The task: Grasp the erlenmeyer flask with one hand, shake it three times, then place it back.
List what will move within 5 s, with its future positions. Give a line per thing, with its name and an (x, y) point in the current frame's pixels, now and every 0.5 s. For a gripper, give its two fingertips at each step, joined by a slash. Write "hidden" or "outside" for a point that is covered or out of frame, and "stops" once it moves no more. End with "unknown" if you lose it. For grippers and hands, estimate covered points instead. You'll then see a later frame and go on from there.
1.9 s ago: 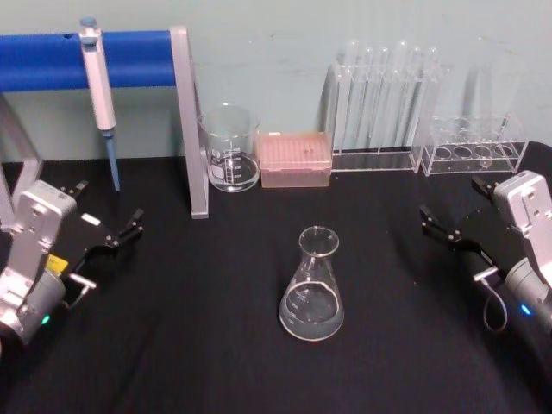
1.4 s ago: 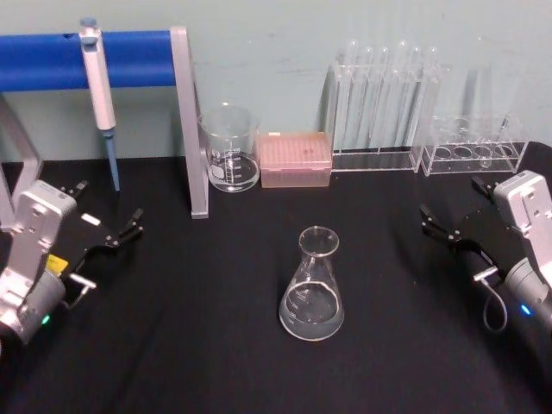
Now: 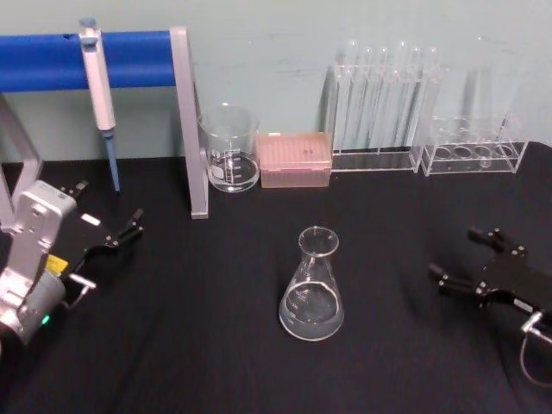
robot's right gripper: (435, 270)/(473, 234) (396, 282)/(426, 242) (365, 285)/(388, 241) (338, 288)/(354, 241) (316, 284)/(330, 236) (304, 281)/(317, 233) (304, 277)/(319, 230) (304, 278)/(319, 231) (304, 278)/(319, 231) (305, 269)/(315, 238) (307, 264)/(314, 243)

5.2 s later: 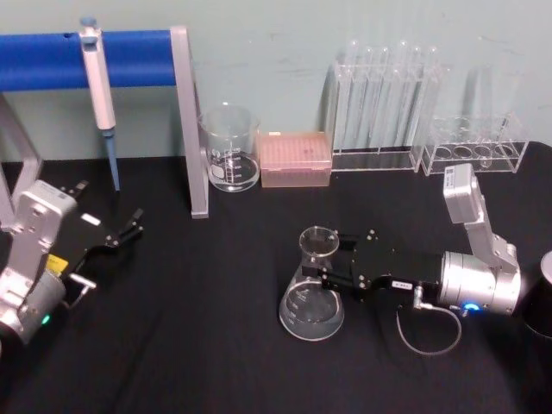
glass erlenmeyer flask: (313, 289) (323, 253) (332, 218) (343, 196) (336, 200) (321, 211) (277, 245) (311, 217) (377, 196) (395, 193) (332, 215)
robot's right gripper: (307, 264)/(314, 243) (311, 245)/(319, 223) (331, 188)/(344, 168) (353, 157)/(371, 140) (356, 157)/(376, 141) (313, 183)/(329, 162) (269, 222)/(280, 195) (302, 192)/(317, 170) (383, 158)/(404, 141) (423, 157)/(445, 142) (334, 183)/(351, 163)

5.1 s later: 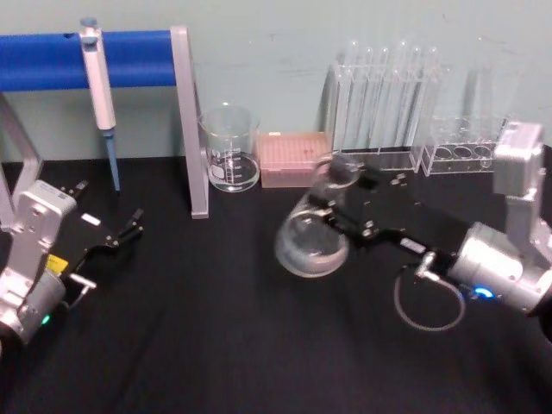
glass erlenmeyer flask: (319, 220) (303, 222) (327, 210) (387, 189) (357, 204) (327, 218) (315, 229) (315, 242) (315, 256) (314, 270) (313, 280)
robot's right gripper: (314, 192)/(330, 171) (278, 208)/(290, 183) (323, 180)/(338, 160) (410, 155)/(431, 140) (400, 161)/(419, 146) (324, 190)/(338, 170) (314, 200)/(327, 178) (314, 215)/(325, 194) (316, 229)/(326, 209) (311, 247)/(320, 227) (308, 253)/(316, 233)

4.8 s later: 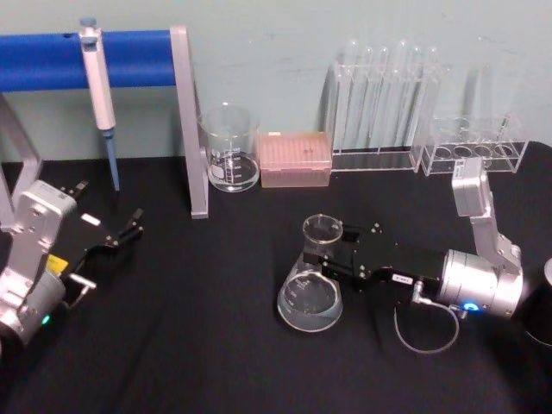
glass erlenmeyer flask: (313, 279) (312, 283) (311, 288) stops
robot's right gripper: (309, 251)/(318, 231) (308, 256)/(316, 236) (306, 261)/(314, 241) (305, 262)/(314, 243) (305, 262)/(314, 243) (304, 270)/(315, 244) (301, 277)/(320, 235) (302, 278)/(320, 235) (315, 293)/(333, 250) (356, 292)/(377, 253) (387, 207)/(425, 175)

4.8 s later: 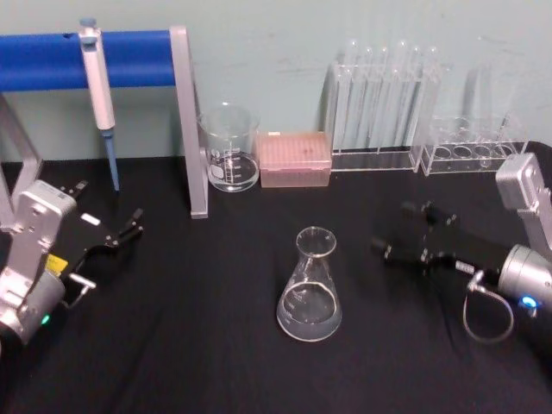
robot's right gripper: (377, 245)/(407, 210) (389, 179)/(435, 155) (382, 207)/(427, 191) stops

